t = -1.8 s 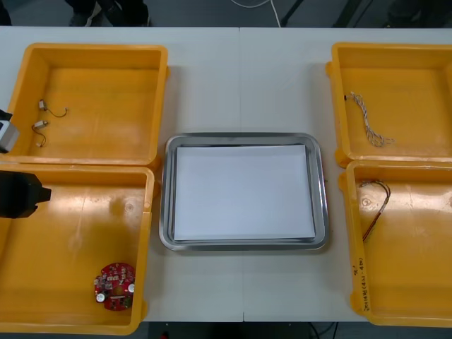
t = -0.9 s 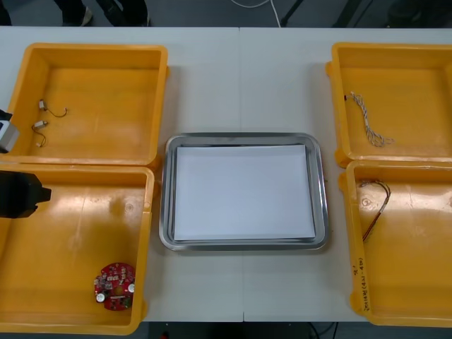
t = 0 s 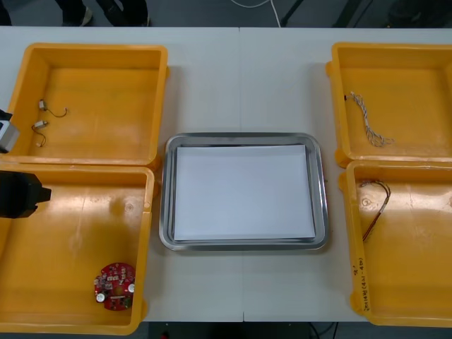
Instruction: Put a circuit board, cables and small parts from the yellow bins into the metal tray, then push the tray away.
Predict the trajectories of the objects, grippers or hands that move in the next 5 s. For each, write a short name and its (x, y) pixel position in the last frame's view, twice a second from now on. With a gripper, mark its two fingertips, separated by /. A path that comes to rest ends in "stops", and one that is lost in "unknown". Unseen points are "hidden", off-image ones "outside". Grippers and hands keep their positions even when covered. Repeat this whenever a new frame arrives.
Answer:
robot's left gripper: (49, 195)/(23, 192) (49, 195)/(23, 192) (49, 195)/(23, 192) (49, 195)/(23, 192) (49, 195)/(23, 192) (52, 209)/(26, 208) (83, 221)/(58, 228) (99, 235)/(75, 243) (104, 254)/(79, 260) (106, 273)/(81, 278) (111, 291)/(86, 296)
robot's right gripper: outside outside outside outside outside outside outside (435, 185)/outside (402, 193)/(428, 199) (385, 196)/(407, 210) (386, 200)/(405, 214)

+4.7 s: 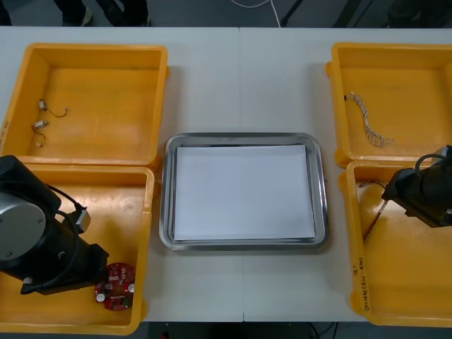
red round circuit board: (115, 287) (115, 287) (114, 287) (114, 287) (114, 287) (114, 287) (114, 287) (110, 280) (105, 272) (100, 263) (93, 258)
multicolored wire bundle: (377, 206) (377, 206) (377, 206) (377, 206) (377, 206) (376, 206) (386, 203) (400, 195) (416, 187) (432, 178) (426, 175)
robot's left gripper: (108, 281)/(83, 286) (111, 294)/(86, 298) (107, 298)/(81, 303) (105, 297)/(80, 302) (111, 298)/(86, 302) (113, 298)/(88, 301) (110, 300)/(85, 304) (101, 302)/(94, 303) (102, 301)/(94, 301) (95, 281)/(87, 282) (72, 262)/(64, 263)
robot's right gripper: (384, 197)/(404, 212) (385, 199)/(404, 214) (374, 199)/(393, 213) (376, 199)/(394, 213) (379, 204)/(387, 210) (382, 205)/(383, 205) (397, 199)/(398, 200) (411, 192)/(411, 192) (418, 174)/(418, 174) (443, 164)/(443, 164) outside

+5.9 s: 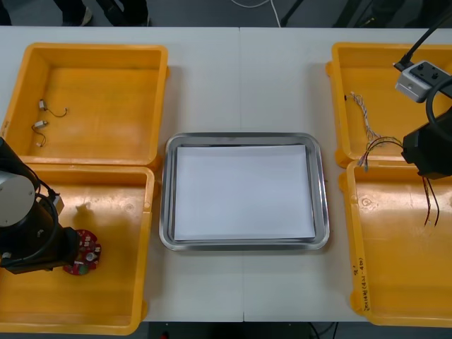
multicolored wire bundle: (405, 172) (399, 179) (395, 182) (393, 183) stops
robot's left gripper: (72, 264)/(55, 267) (74, 260)/(49, 265) (67, 229)/(40, 233) (55, 222)/(29, 219) (58, 232)/(33, 231) (68, 246)/(45, 241) (73, 260)/(50, 254) (91, 269)/(69, 263) (97, 269)/(75, 263) (96, 270)/(74, 265) (96, 270)/(81, 266)
robot's right gripper: (406, 157)/(406, 156) (400, 163)/(400, 162) (394, 168)/(394, 167) (393, 168)/(393, 167) stops

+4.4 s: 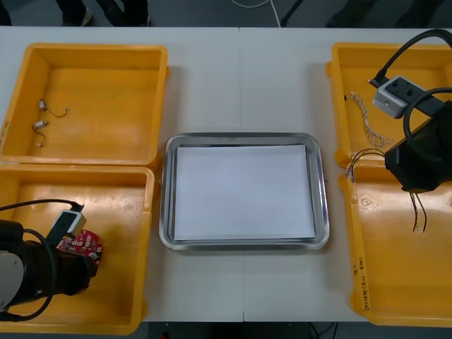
red round circuit board: (80, 252) (80, 252) (81, 252) (67, 242) (53, 232) (77, 212) (110, 190) (143, 168) hidden hidden hidden
robot's left gripper: (96, 270)/(75, 265) (98, 270)/(79, 266) (89, 268)/(86, 268) (88, 265)/(85, 264) (62, 252)/(59, 251) (60, 249)/(57, 248) (99, 200)/(96, 200) (158, 183)/(155, 183) (188, 187)/(186, 186) (192, 210)/(189, 209) (189, 226)/(187, 225)

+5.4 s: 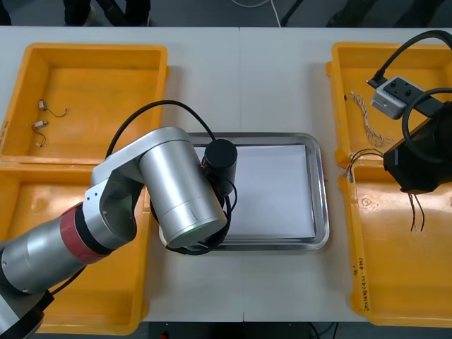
multicolored wire bundle: (389, 182) (389, 182) (389, 182) (389, 182) (389, 182) (367, 183) (345, 184) (317, 183) (297, 191) (283, 204) (276, 215)
robot's left gripper: (200, 227)/(198, 226) (209, 229)/(207, 228) (210, 226)/(208, 226) (210, 225)/(207, 224) (220, 228)/(199, 220) (213, 202)/(188, 196) (188, 152)/(163, 152) (135, 124)/(109, 128) (93, 119)/(68, 128) (77, 105)/(53, 115) (45, 99)/(20, 109)
robot's right gripper: (388, 167)/(389, 166) (388, 167)/(389, 166) (388, 167)/(389, 166) (388, 167)/(389, 166) (388, 167)/(388, 166) (388, 167)/(388, 167) (363, 172)/(364, 171) (306, 171)/(307, 171) (290, 181)/(290, 180) (266, 191)/(266, 191) (263, 209)/(263, 209)

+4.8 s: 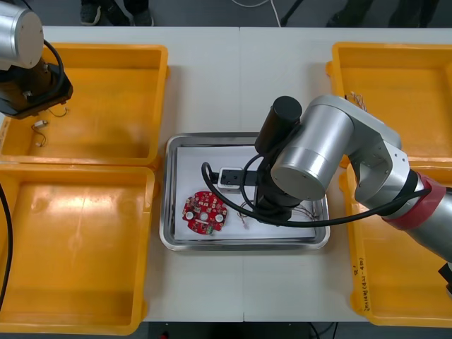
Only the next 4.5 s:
multicolored wire bundle: (276, 211) (275, 220) (269, 216) (266, 214) stops
robot's left gripper: (59, 101)/(35, 112) (53, 101)/(30, 111) (73, 99)/(52, 109) (88, 109)/(66, 112) (92, 122)/(71, 118) (75, 106)/(55, 97) (69, 103)/(52, 91) (68, 113)/(50, 103) (70, 121)/(52, 111) (77, 123)/(61, 113)
robot's right gripper: (262, 203)/(262, 202) (264, 210)/(264, 209) (260, 214)/(261, 205) (259, 215)/(261, 193) (273, 207)/(277, 185) (293, 166)/(301, 145) (339, 118)/(357, 102) (387, 83)/(412, 75) (404, 94)/(429, 90) (404, 88)/(428, 86)

